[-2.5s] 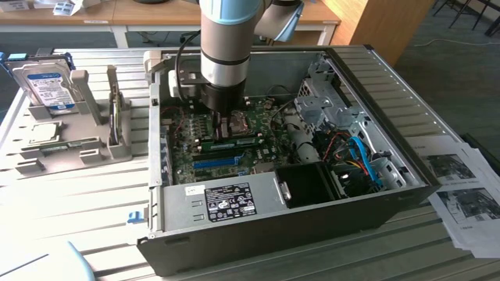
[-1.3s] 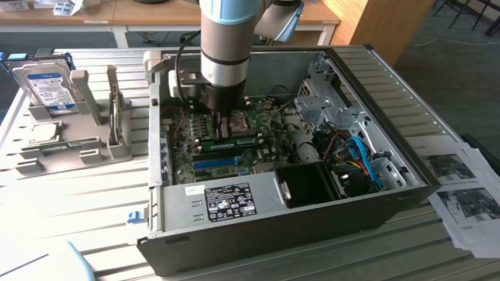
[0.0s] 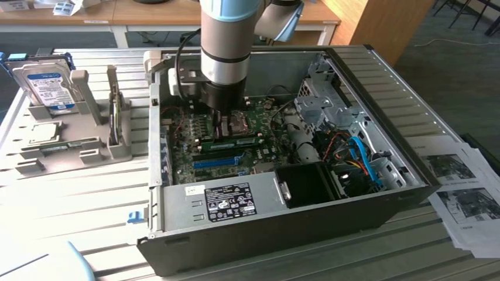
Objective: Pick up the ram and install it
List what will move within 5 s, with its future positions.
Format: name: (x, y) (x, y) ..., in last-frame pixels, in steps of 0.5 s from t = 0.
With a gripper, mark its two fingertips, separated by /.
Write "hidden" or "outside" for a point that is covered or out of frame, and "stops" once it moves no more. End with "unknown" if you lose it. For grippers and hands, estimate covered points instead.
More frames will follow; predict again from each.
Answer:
robot gripper: (220, 140)/(218, 136) (217, 140)/(215, 136) (214, 140)/(212, 136) (211, 140)/(210, 136) stops

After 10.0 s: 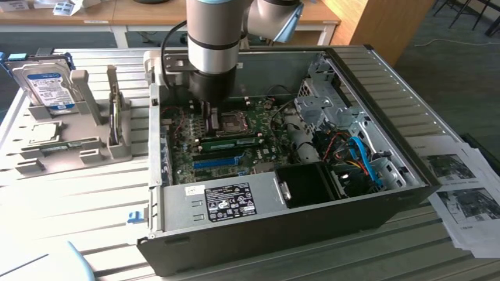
robot gripper: (209, 135)/(208, 131) (209, 134)/(208, 130) (209, 133)/(208, 129) (210, 132)/(208, 128) (211, 132)/(209, 128) (215, 132)/(213, 128) (221, 131)/(219, 127) (227, 130)/(225, 127) (232, 130)/(231, 126) (237, 129)/(236, 126) (239, 129)/(237, 125)

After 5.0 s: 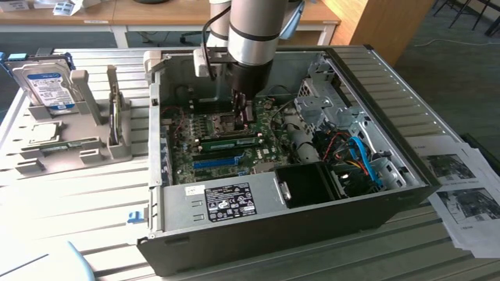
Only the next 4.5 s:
robot gripper: (239, 129)/(237, 125) (239, 128)/(237, 124) (239, 126)/(237, 122) (240, 123)/(237, 119) (240, 121)/(238, 117) (241, 119)/(238, 115) (241, 117)/(238, 113) stops

